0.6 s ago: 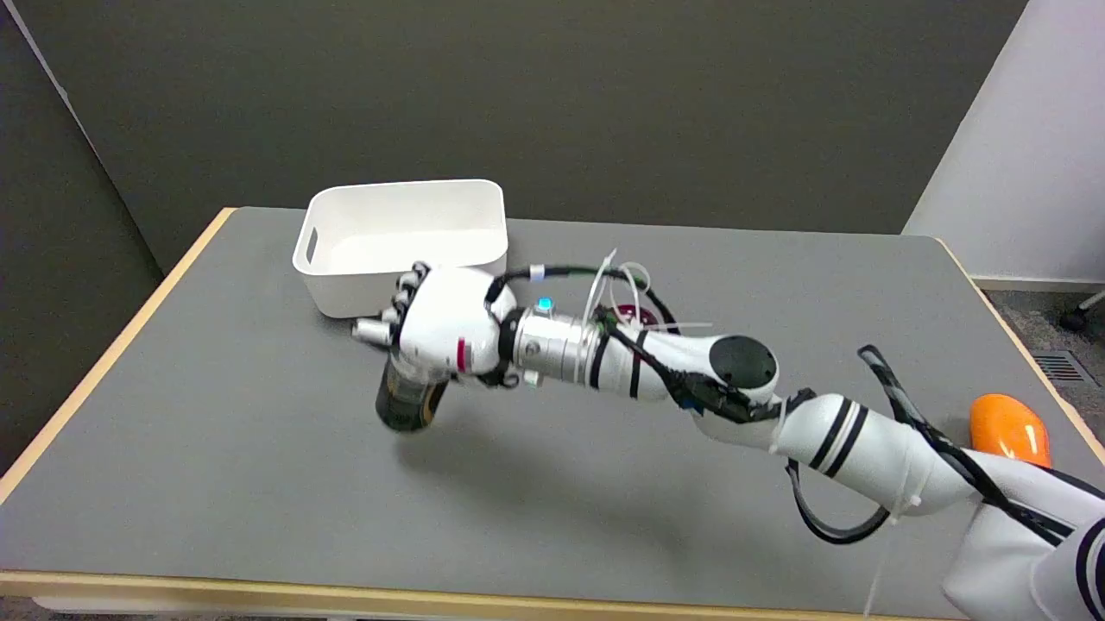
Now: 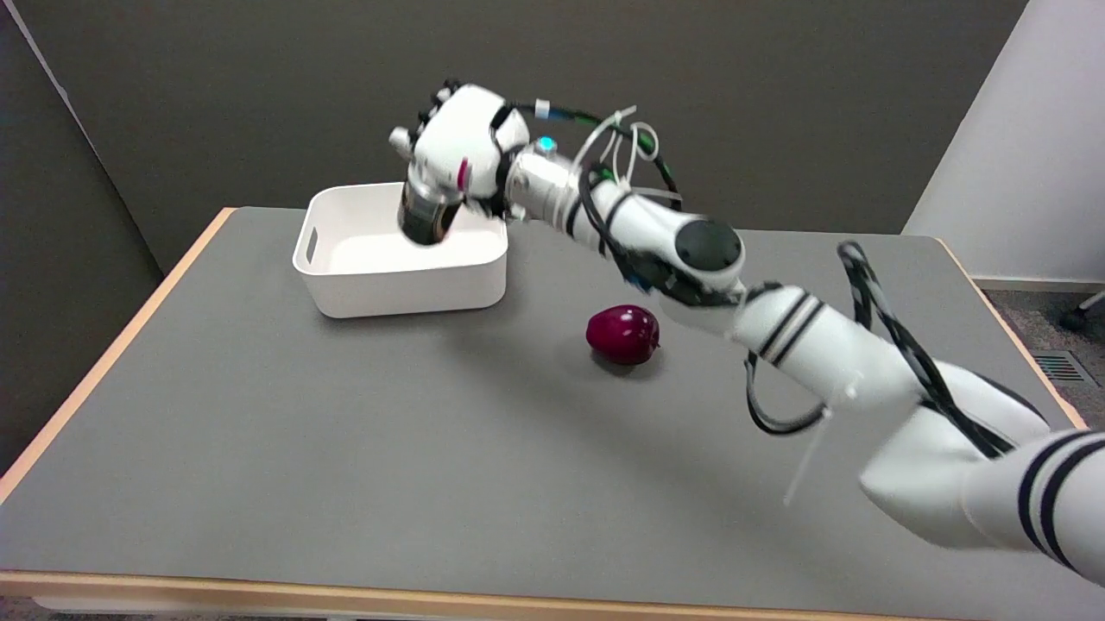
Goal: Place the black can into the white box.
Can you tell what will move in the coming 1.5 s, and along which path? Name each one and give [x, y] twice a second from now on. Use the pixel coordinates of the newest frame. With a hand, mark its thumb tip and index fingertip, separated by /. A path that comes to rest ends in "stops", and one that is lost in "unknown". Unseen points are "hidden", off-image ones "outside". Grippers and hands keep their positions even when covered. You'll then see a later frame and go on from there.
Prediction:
black can: [432, 197] [468, 152] [446, 196] [425, 240]
robot hand: [466, 198]/[413, 174] [492, 154]/[447, 135] [487, 194]/[432, 133] [482, 235]/[418, 131]

